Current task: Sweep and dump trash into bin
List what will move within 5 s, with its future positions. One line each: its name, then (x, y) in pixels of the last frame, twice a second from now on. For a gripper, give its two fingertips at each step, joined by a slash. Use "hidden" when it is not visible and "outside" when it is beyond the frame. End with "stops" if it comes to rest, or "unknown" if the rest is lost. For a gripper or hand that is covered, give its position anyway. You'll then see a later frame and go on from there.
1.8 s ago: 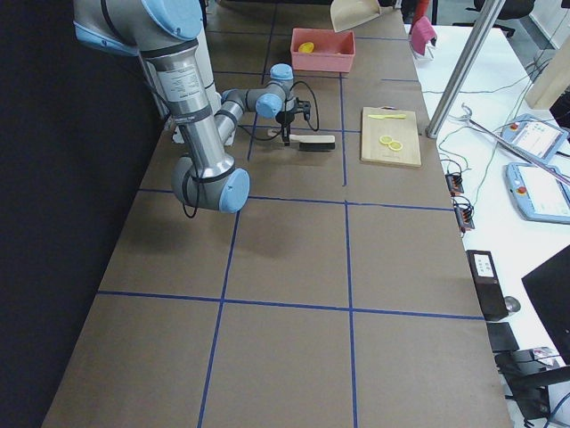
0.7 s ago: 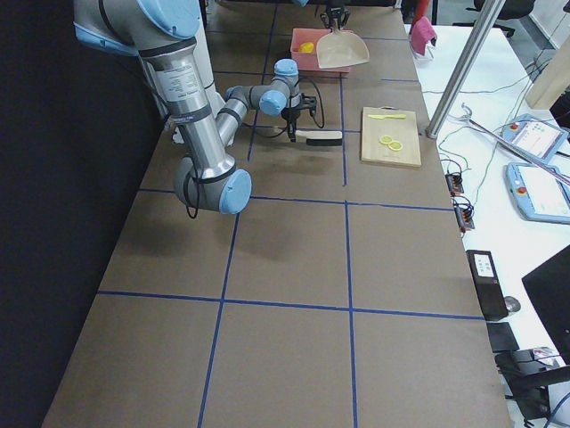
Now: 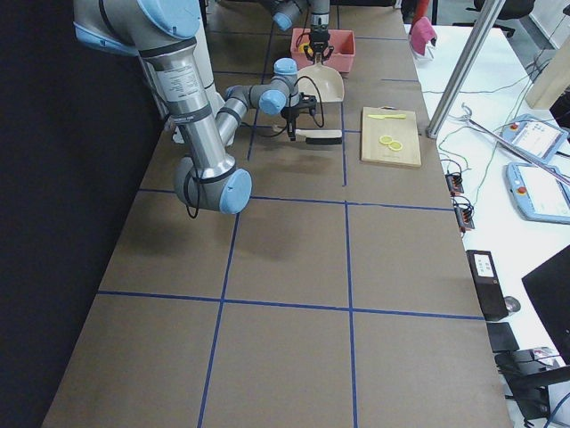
beige dustpan: (320, 82) (313, 90) (307, 98) (301, 107) stops
robot's left gripper: (319, 72)/(312, 72) (308, 87)/(302, 87) (302, 93)/(296, 94) (302, 97)/(296, 97) (306, 97)/(293, 97) (312, 90)/(293, 90) (321, 73)/(302, 76) (344, 50)/(326, 57) (353, 25)/(339, 34) (344, 4)/(337, 12) outside/(328, 4)

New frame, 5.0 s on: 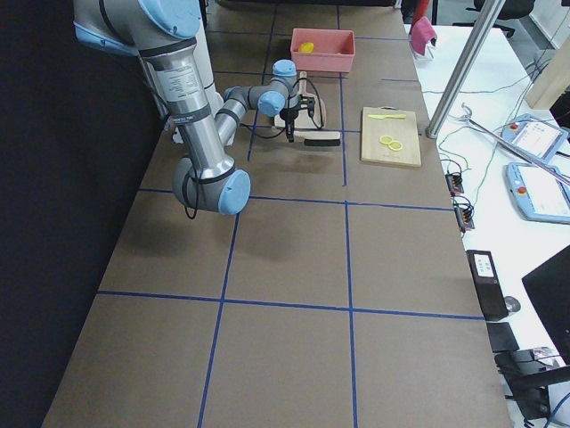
beige hand brush with black bristles: (313, 137) (315, 138) (316, 142) (317, 147) (316, 165) (315, 203) (308, 230) (300, 252) (298, 257) (296, 259) (292, 258)
robot's left gripper: outside/(328, 4) outside outside outside/(315, 7) stops
robot's right gripper: (291, 137)/(291, 142) (292, 137)/(292, 142) (293, 138)/(292, 142) (290, 138)/(290, 143) (296, 162)/(297, 167) (291, 204)/(292, 209) (276, 231)/(276, 237) (271, 248)/(271, 255) (269, 254)/(269, 261) (270, 252)/(269, 263) (280, 233)/(278, 257)

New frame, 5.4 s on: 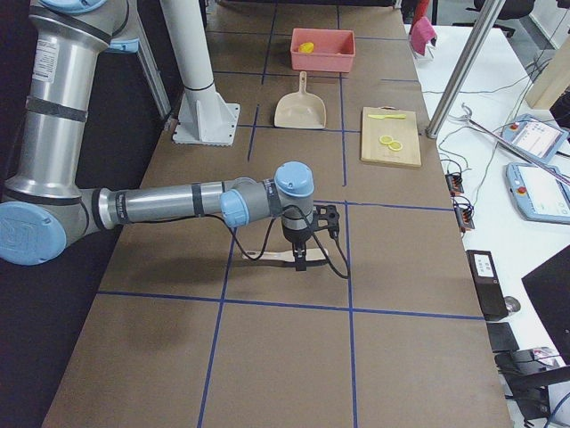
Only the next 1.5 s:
robot's right gripper: (299, 242)/(301, 269) (294, 266)/(297, 297) (291, 281)/(293, 312) (293, 275)/(295, 306)

